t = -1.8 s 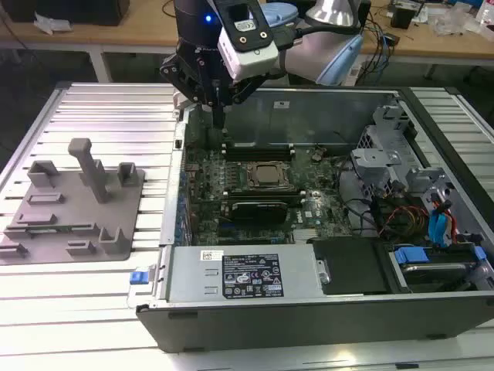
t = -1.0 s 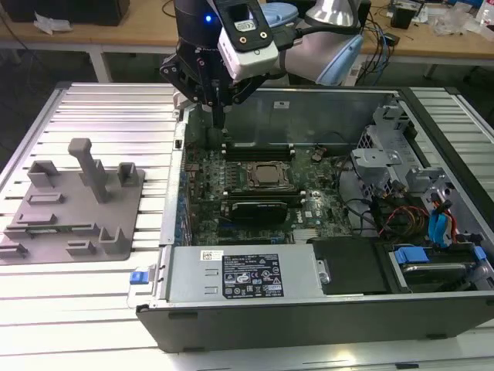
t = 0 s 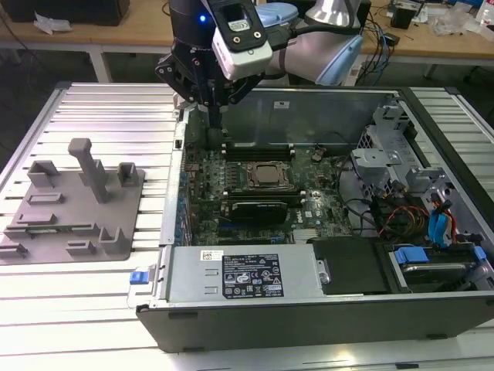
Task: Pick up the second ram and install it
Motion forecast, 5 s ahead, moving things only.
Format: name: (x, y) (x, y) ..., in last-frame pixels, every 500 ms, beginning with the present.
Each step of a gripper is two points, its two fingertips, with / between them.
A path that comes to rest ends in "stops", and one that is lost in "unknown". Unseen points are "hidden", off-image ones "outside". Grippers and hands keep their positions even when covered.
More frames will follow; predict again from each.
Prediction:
gripper: (215, 138)/(215, 138) (212, 138)/(212, 138) (208, 138)/(208, 138) (205, 139)/(205, 139) (201, 139)/(201, 139) (196, 139)/(196, 139) (190, 139)/(190, 139) (181, 139)/(181, 139) (166, 139)/(166, 139) (144, 141)/(144, 141) (134, 144)/(134, 144)

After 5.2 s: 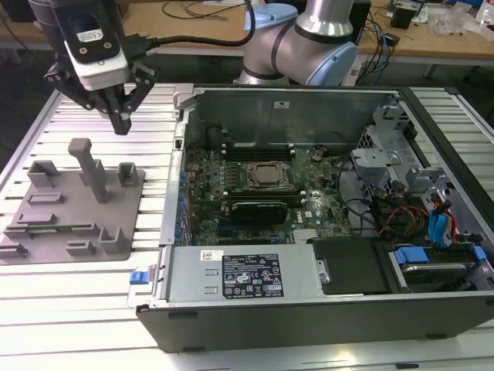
gripper: (129, 145)/(129, 145) (117, 148)/(117, 148) (107, 150)/(107, 150) (94, 155)/(94, 155) (83, 162)/(83, 162) (78, 166)/(78, 166) (70, 170)/(70, 170) (62, 171)/(62, 171) (51, 174)/(51, 174) (47, 178)/(47, 178) (45, 181)/(45, 181)

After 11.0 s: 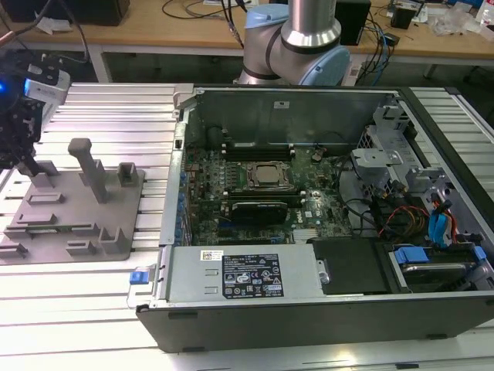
gripper: (40, 185)/(40, 185) (40, 186)/(40, 186) (39, 187)/(39, 187) (41, 188)/(41, 188) (43, 193)/(43, 193) (45, 196)/(45, 196) (46, 199)/(46, 199) (46, 205)/(46, 205) (49, 213)/(49, 213) (51, 217)/(51, 217) (50, 220)/(50, 220)

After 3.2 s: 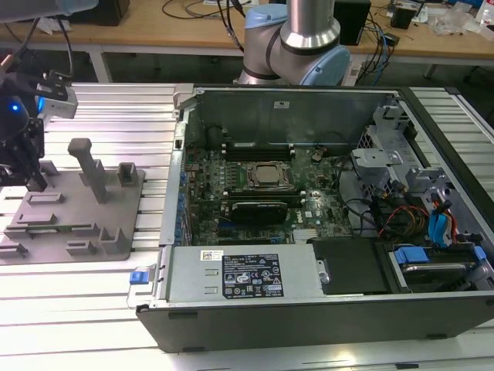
gripper: (46, 201)/(46, 201) (47, 208)/(47, 208) (49, 214)/(49, 214) (51, 219)/(51, 219) (49, 221)/(49, 221) (48, 223)/(48, 223) (48, 223)/(48, 223) (50, 218)/(46, 230) (49, 222)/(46, 234) (48, 227)/(45, 239) (49, 228)/(46, 240)

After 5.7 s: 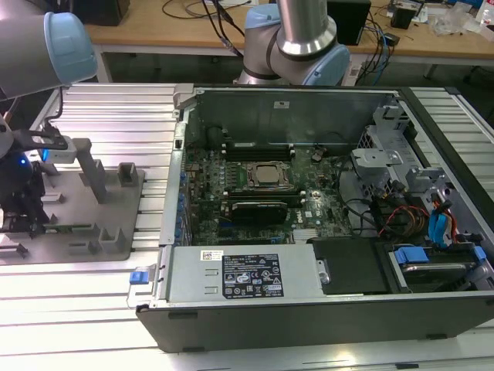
green RAM stick: (50, 229) (50, 229) (50, 229) (50, 229) (50, 229) (50, 228) (49, 228) (48, 227) (47, 226) (47, 226) (44, 221)
gripper: (48, 231)/(45, 242) (48, 233)/(46, 241) (48, 235)/(47, 238) (48, 235)/(47, 238) (48, 235)/(47, 238) (48, 237)/(48, 237) (48, 237)/(48, 237) (48, 236)/(48, 236) (47, 235)/(47, 235) (47, 235)/(47, 235) (42, 229)/(42, 229)

